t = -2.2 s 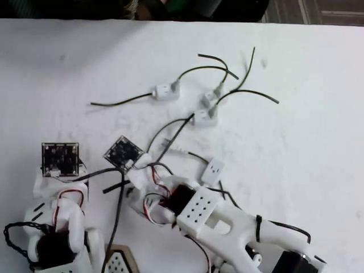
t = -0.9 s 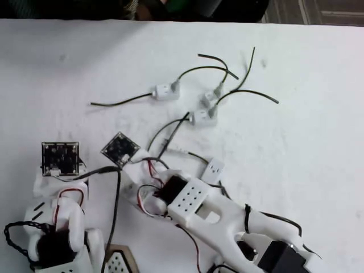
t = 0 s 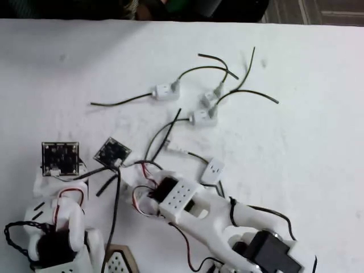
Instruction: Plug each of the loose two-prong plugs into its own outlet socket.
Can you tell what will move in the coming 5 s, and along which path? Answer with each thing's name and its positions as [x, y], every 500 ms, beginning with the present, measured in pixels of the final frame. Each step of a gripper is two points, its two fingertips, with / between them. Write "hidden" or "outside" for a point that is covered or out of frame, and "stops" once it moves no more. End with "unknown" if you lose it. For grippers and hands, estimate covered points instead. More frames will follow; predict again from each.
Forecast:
white outlet socket with cord: [212, 172] [212, 172] hidden [212, 172] [212, 172] [212, 172] [212, 172] hidden [189, 163] stops
white socket with inserted plug: [136, 175] [133, 172] [146, 136] [147, 118] stops
left gripper: [73, 162]/[80, 162] [73, 162]/[80, 162] [73, 162]/[80, 162] [74, 162]/[81, 162] [74, 162]/[81, 162] [75, 161]/[82, 161] [77, 161]/[84, 161] [77, 161]/[84, 161] [83, 152]/[92, 152] [121, 150]/[135, 158] [164, 151]/[182, 166]
right gripper: [127, 183]/[142, 170] [126, 180]/[139, 167] [140, 145]/[153, 132] [140, 126]/[153, 114] [150, 136]/[169, 120] [185, 156]/[201, 141] [221, 176]/[233, 165] [168, 173]/[183, 159] [166, 144]/[180, 134] [217, 130]/[229, 126] [246, 119]/[256, 118]

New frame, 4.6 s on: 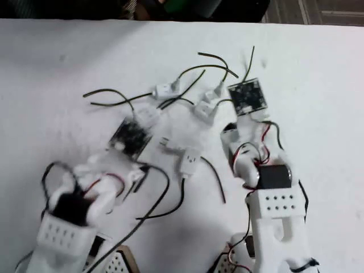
white outlet socket with cord: [189, 163] [189, 163] hidden hidden hidden hidden hidden [148, 169] stops
left gripper: [129, 150]/[143, 159] [173, 151]/[192, 168] [177, 155]/[194, 168] [181, 158]/[196, 169] [170, 155]/[183, 165] [144, 150]/[156, 162] [134, 153]/[147, 165] [115, 135]/[132, 150] [100, 141]/[118, 154] [97, 161]/[115, 168] [98, 166]/[115, 172]
right gripper: [227, 127]/[239, 124] [251, 117]/[260, 117] [253, 117]/[262, 117] [255, 117]/[264, 117] [257, 117]/[266, 117] [256, 116]/[265, 116] [254, 116]/[263, 116] [248, 120]/[258, 119] [215, 142]/[228, 137] [196, 159]/[210, 149] [199, 159]/[211, 150]

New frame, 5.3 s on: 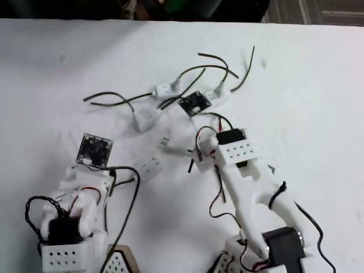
white two-prong plug with cord: [175, 148] [183, 145] [199, 144] [212, 137] hidden hidden hidden [214, 146] [206, 146] [196, 165] [195, 182]
right gripper: [196, 159]/[202, 150] [202, 154]/[208, 146] [211, 150]/[218, 143] [211, 142]/[217, 137] [193, 152]/[200, 145] [203, 158]/[209, 152] [209, 158]/[216, 152] [215, 154]/[221, 149] [210, 153]/[215, 146] [200, 170]/[202, 160] [201, 185]/[199, 173]

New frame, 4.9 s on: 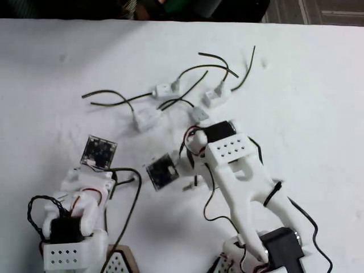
white two-prong plug with cord: [195, 183] [196, 179] [196, 179] [196, 178] [196, 176] [197, 175] [206, 180] [217, 180] [224, 180] stops
right gripper: [200, 187]/[197, 176] [202, 180]/[206, 163] [197, 178]/[209, 170] [193, 177]/[212, 176] [197, 177]/[213, 175] [200, 176]/[214, 175] [208, 175]/[219, 172] [213, 178]/[224, 170] [217, 181]/[229, 170] [218, 184]/[230, 174] [218, 184]/[230, 176]

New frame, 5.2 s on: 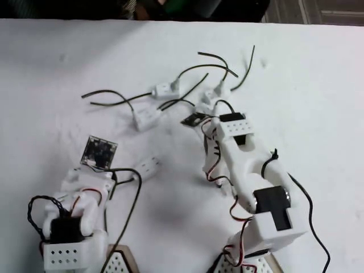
white two-prong plug with cord: [225, 183] [227, 183] [226, 183] [221, 182] [212, 183] [203, 183] [197, 179] [192, 176] [181, 168] [167, 159] [158, 152]
right gripper: [218, 184]/[230, 176] [221, 184]/[233, 176] [220, 184]/[232, 176] [214, 185]/[226, 176] [205, 187]/[217, 178] [196, 188]/[207, 178] [191, 184]/[202, 175] [186, 180]/[197, 172] [176, 173]/[186, 166] [162, 165]/[173, 157] [151, 154]/[162, 148]

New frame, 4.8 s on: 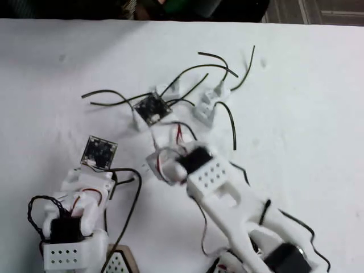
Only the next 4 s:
white two-prong plug with cord: [159, 154] [156, 153] [155, 155] [154, 154] [156, 158] [160, 163] [163, 168] [168, 173] [175, 180]
white outlet socket with cord: [148, 169] [148, 169] [148, 169] [149, 170] [151, 175] [155, 180] [157, 183] [161, 187] [166, 192]
right gripper: [154, 160]/[164, 152] [148, 152]/[160, 147] [146, 151]/[159, 148] [146, 152]/[159, 149] [149, 157]/[162, 153] [154, 163]/[166, 158] [156, 166]/[168, 162] [162, 174]/[173, 168] [169, 183]/[179, 175]

